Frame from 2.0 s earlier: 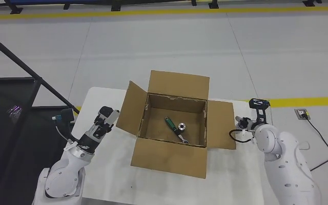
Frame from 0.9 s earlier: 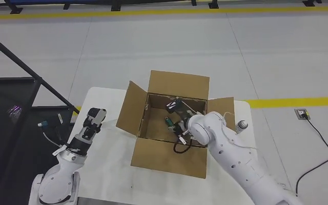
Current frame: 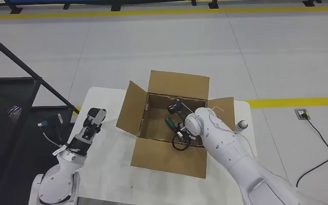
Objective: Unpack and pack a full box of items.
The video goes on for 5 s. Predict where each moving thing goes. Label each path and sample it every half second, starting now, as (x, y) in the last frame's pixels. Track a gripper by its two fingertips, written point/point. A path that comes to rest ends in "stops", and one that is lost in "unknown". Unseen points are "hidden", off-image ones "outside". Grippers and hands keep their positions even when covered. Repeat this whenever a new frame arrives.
silver metal socket: hidden (179, 114) (214, 106) (240, 130) (236, 148) (236, 150) (236, 150) hidden (236, 150) stops
robot's left gripper: (98, 110)/(104, 111) (98, 110)/(104, 111) (98, 110)/(104, 111) (98, 110)/(104, 111) (98, 110)/(104, 111) (98, 110)/(104, 111) (98, 110)/(104, 111) (89, 116)/(94, 116) stops
robot's right gripper: (176, 129)/(184, 124) (175, 112)/(180, 110) (212, 104)/(219, 103) (245, 128)/(251, 129) (235, 145)/(240, 146) (231, 146)/(243, 149) (242, 117)/(266, 123) (173, 113)/(200, 102) (163, 130)/(187, 118) (165, 136)/(186, 124) (169, 134)/(180, 128)

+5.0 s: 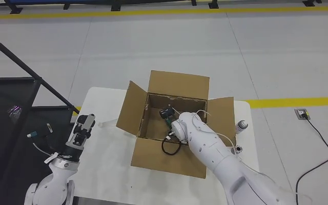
green-handled ratchet wrench: (176, 130) (176, 130) (173, 123) (170, 116) (206, 103) (252, 115) (258, 137) (249, 145) (243, 147) (241, 147) (240, 147)
robot's right gripper: (169, 134)/(180, 128) (173, 133)/(180, 130) (171, 123)/(172, 123) (161, 115)/(162, 114) (194, 96)/(195, 96) (260, 113)/(261, 113) (255, 138)/(256, 138) (247, 144)/(248, 145) (242, 146)/(242, 146) (237, 144)/(244, 146) (250, 128)/(260, 132)

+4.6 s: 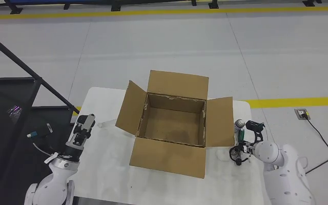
cardboard box: (173, 122) (173, 122) (173, 122) (165, 120) (161, 120) stops
robot's right gripper: (235, 143)/(245, 146) (252, 120)/(265, 125) (216, 113)/(239, 116) (199, 117)/(222, 117) (200, 111)/(225, 110) (222, 106)/(249, 110) (229, 109)/(256, 115) (239, 135)/(270, 141) (232, 140)/(261, 146) (235, 142)/(252, 147) (235, 141)/(249, 147)

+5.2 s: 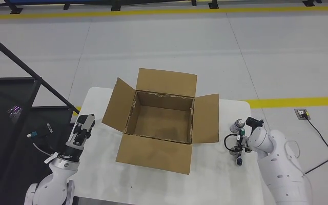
green-handled ratchet wrench: (240, 147) (242, 147) (250, 139) (256, 100) (200, 89) (170, 110) (164, 121) (165, 124) stops
robot's left gripper: (87, 117)/(92, 116) (87, 117)/(92, 116) (87, 117)/(92, 116) (86, 117)/(91, 116) (64, 117)/(64, 115) (59, 119)/(57, 117) (59, 120)/(57, 119) (59, 121)/(57, 119) (60, 121)/(58, 119) (71, 118)/(72, 116) (77, 116)/(80, 115)
robot's right gripper: (235, 141)/(248, 147) (238, 144)/(244, 147) (249, 137)/(250, 137) (254, 99)/(255, 99) (198, 87)/(198, 87) (163, 107)/(164, 107) (163, 119)/(164, 119) (161, 123)/(167, 120) (153, 120)/(164, 115) (176, 124)/(190, 118) (229, 129)/(260, 136)

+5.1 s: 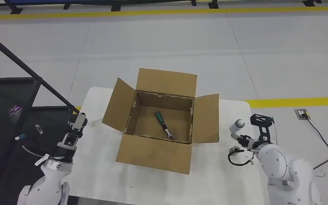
silver metal socket: (234, 151) (234, 151) (236, 147) (230, 126) (198, 109) (168, 117) hidden hidden (174, 125) stops
robot's left gripper: (79, 116)/(83, 115) (80, 116)/(84, 114) (77, 116)/(81, 114) (79, 117)/(82, 115) (70, 122)/(71, 120) (66, 125)/(65, 124) (66, 124)/(65, 123) (66, 122)/(66, 121) (73, 120)/(74, 119) (75, 119)/(77, 118) (80, 118)/(84, 116)
robot's right gripper: (230, 134)/(261, 141) (225, 146)/(252, 150) (234, 147)/(239, 147) (241, 123)/(247, 124) (188, 105)/(193, 104) (168, 116)/(172, 114) (168, 124)/(179, 120) (160, 115)/(174, 110) (185, 108)/(206, 104) (226, 105)/(254, 116) (228, 115)/(255, 127)

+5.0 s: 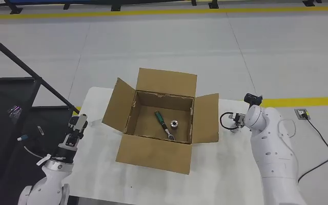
small spray can: (237, 126) (238, 119) (218, 101) (198, 86) hidden hidden hidden hidden hidden (169, 116) (169, 116)
robot's left gripper: (80, 118)/(84, 116) (80, 117)/(85, 114) (80, 117)/(84, 114) (69, 119)/(69, 116) (67, 119)/(67, 116) (66, 120)/(65, 117) (66, 121)/(65, 117) (63, 119)/(67, 115) (74, 115)/(85, 112) (100, 113)/(117, 116) (118, 117)/(137, 124)
robot's right gripper: (228, 115)/(255, 127) (236, 118)/(243, 121) (241, 85)/(248, 88) (176, 93)/(184, 92) (164, 110)/(171, 108) (163, 113)/(169, 111) (161, 115)/(173, 111) (154, 107)/(168, 103) (150, 101)/(170, 97) (160, 110)/(190, 103) (200, 99)/(219, 104)

